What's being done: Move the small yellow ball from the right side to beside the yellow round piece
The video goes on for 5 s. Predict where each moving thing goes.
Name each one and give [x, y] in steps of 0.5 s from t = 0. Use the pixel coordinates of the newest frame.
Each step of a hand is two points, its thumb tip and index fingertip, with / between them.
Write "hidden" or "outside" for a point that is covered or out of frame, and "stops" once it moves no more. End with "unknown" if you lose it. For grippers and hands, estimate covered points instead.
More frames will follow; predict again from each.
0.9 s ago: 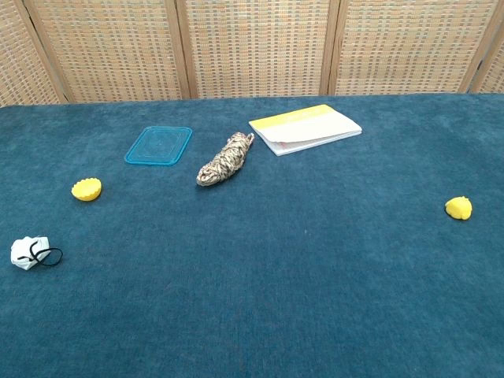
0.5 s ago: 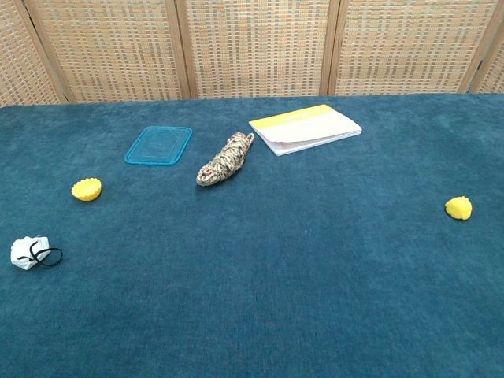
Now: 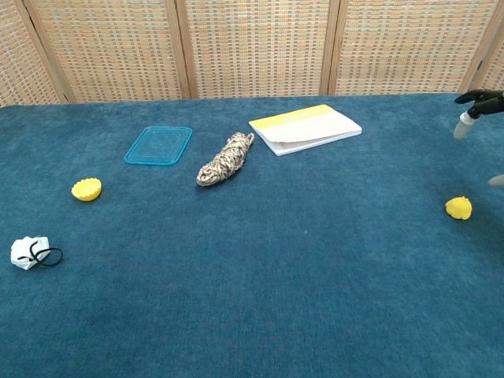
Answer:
small yellow ball: [458, 208] [458, 208] [458, 208] [452, 204] [421, 187] [322, 171] [250, 198] [240, 224] [249, 232] stops
right hand: [489, 183]/[458, 138] [468, 213]/[443, 178] [466, 219]/[447, 189] [456, 215]/[442, 192] [426, 198]/[413, 177] [329, 181]/[314, 163] [257, 209]/[241, 190] [247, 235]/[231, 213] [257, 241]/[235, 213] [291, 192]/[255, 154] [449, 70]/[455, 32]

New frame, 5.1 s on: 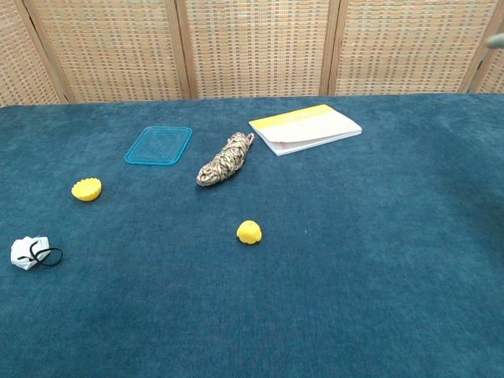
small yellow ball: [249, 232] [249, 232] [249, 232] [249, 232] [249, 232] [249, 233] [248, 230] [181, 160] [94, 165] [84, 177] [85, 183]
left hand: outside [57, 182]/[117, 90] [183, 209]/[225, 165] [223, 225]/[254, 197] [237, 238]/[262, 216] [241, 242]/[259, 224] [241, 239]/[254, 223] [175, 169]/[187, 152] [89, 173]/[97, 158] [79, 184]/[86, 169] [78, 186]/[89, 164]

